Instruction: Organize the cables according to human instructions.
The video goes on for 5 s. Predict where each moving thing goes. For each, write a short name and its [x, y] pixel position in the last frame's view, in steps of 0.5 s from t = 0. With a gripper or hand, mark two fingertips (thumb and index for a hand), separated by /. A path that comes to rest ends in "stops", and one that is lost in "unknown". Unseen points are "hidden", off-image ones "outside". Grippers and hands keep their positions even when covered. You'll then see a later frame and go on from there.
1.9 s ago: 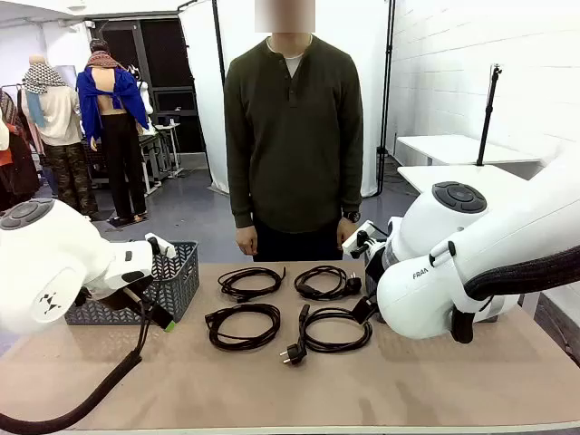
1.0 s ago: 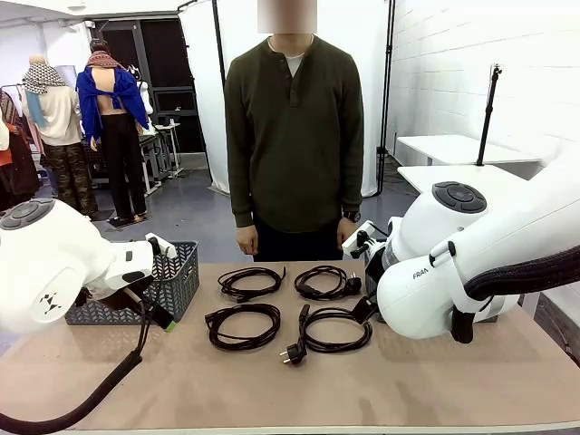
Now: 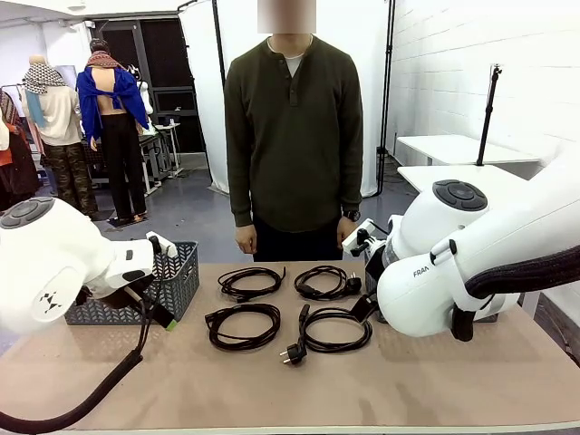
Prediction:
hand on the left: [254, 250]/[250, 254] [255, 250]/[251, 254] [256, 250]/[252, 254] [256, 250]/[252, 254] [256, 250]/[253, 254] [258, 250]/[255, 254] [262, 246]/[259, 249] [268, 243]/[265, 247] [268, 246]/[264, 250] [263, 249]/[259, 252] [251, 252]/[247, 254]
hand on the right: [339, 246]/[343, 249] [340, 245]/[344, 248] [340, 245]/[344, 247] [340, 245]/[345, 248] [341, 246]/[346, 248] [390, 230]/[404, 235] [396, 232]/[415, 235] [398, 234]/[420, 237] [398, 234]/[420, 237] [397, 231]/[418, 236] [394, 226]/[414, 233]
robot's left gripper: [170, 326]/[143, 308] [163, 299]/[139, 278] [136, 270]/[122, 247] [123, 265]/[112, 243] stops
robot's right gripper: [388, 298]/[359, 319] [388, 273]/[360, 292] [411, 241]/[393, 262] [408, 245]/[393, 265] [412, 244]/[396, 265] [412, 244]/[396, 265] [412, 244]/[396, 265] [412, 244]/[396, 265] [412, 244]/[397, 265] [413, 244]/[397, 265] [388, 248]/[366, 265]

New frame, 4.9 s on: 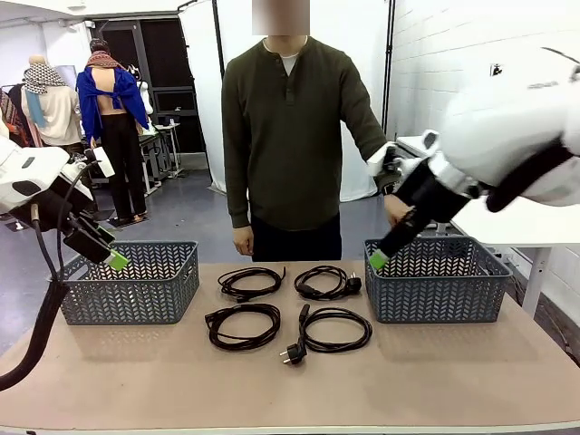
robot's right gripper: [398, 247]/[377, 265] [361, 254]/[331, 266] [346, 262]/[314, 273] [346, 258]/[314, 269] [345, 268]/[311, 277] [331, 284]/[293, 287] [328, 298]/[289, 299] [330, 312]/[292, 313] [330, 314]/[291, 314] [331, 319]/[292, 320] [329, 328]/[291, 330]

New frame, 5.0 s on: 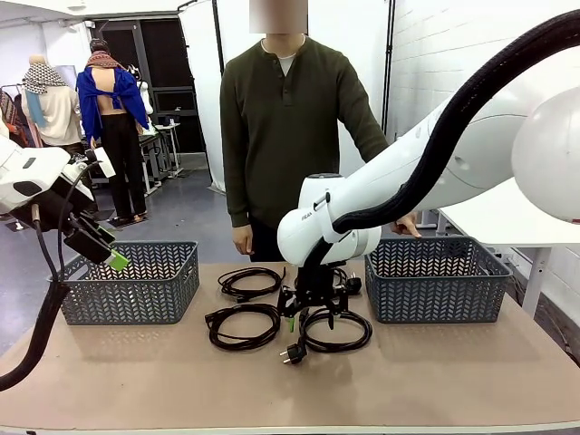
coiled black power cable with plug: [328, 334] [328, 334] [328, 334] [328, 334] [330, 334] [336, 334] [337, 333] [325, 332] [334, 313] [343, 293] [347, 277]
robot's right gripper: [329, 328]/[291, 330] [328, 329]/[291, 333] [327, 330]/[289, 334] [324, 330]/[287, 333] [324, 332]/[294, 334] [317, 333]/[307, 334] [313, 334]/[307, 334] [301, 329]/[294, 330] [325, 299]/[321, 302] [343, 281]/[341, 286] [343, 283]/[341, 287]

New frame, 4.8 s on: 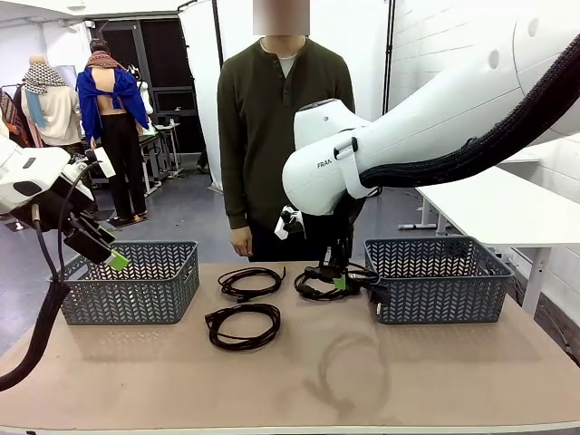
coiled black power cable with plug: [348, 282] [346, 271] [343, 260] [356, 242] [387, 224] [407, 230] [422, 239] [424, 239] [431, 239] [439, 240] [438, 245]
robot's right gripper: [343, 283]/[341, 287] [343, 283]/[341, 287] [334, 271]/[332, 275] [348, 247]/[347, 251] [382, 226]/[382, 229] [413, 237]/[414, 240] [417, 240]/[418, 244] [417, 240]/[417, 244] [427, 240]/[429, 243] [432, 240]/[434, 243] [432, 247]/[435, 250]

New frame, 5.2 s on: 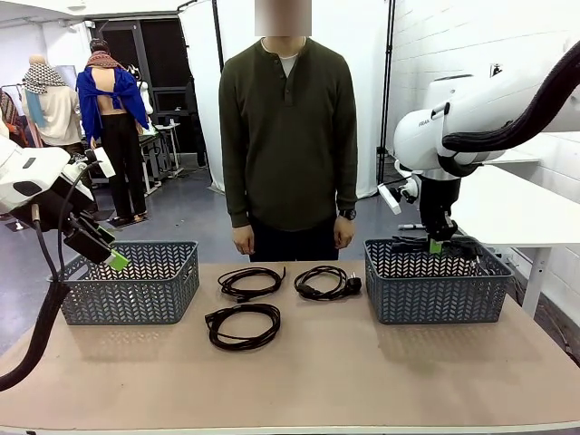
coiled black power cable with plug: [437, 247] [436, 251] [435, 258] [434, 276] [433, 295] [433, 301] stops
hand on the right: [336, 245]/[341, 248] [336, 246]/[341, 249] [336, 246]/[341, 250] [336, 245]/[340, 248] [335, 243]/[340, 247] [336, 243]/[340, 247] [337, 243]/[342, 246] [338, 243]/[343, 246] [341, 244]/[346, 247] [372, 239]/[383, 242] [403, 233]/[422, 237]
robot's right gripper: [431, 249]/[434, 253] [431, 253]/[434, 256] [430, 255]/[433, 259] [427, 246]/[436, 261] [424, 239]/[437, 260] [424, 238]/[436, 258] [419, 232]/[422, 251] [391, 236]/[382, 257] [371, 255]/[360, 281] stops

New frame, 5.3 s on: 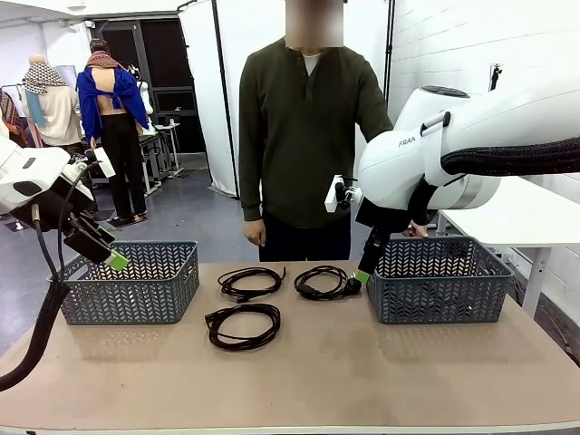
hand on the left: [264, 243]/[260, 246] [271, 241]/[267, 244] [269, 244]/[264, 247] [255, 248]/[252, 251] [245, 249]/[241, 253] [247, 251]/[244, 254] stops
robot's right gripper: [373, 254]/[361, 280] [373, 254]/[361, 280] [373, 254]/[361, 280] [358, 253]/[350, 279] [343, 248]/[345, 272] [340, 256]/[345, 278] [338, 256]/[344, 277] [337, 256]/[343, 278] [333, 269]/[338, 291] [329, 275]/[333, 296] [329, 278]/[332, 298]

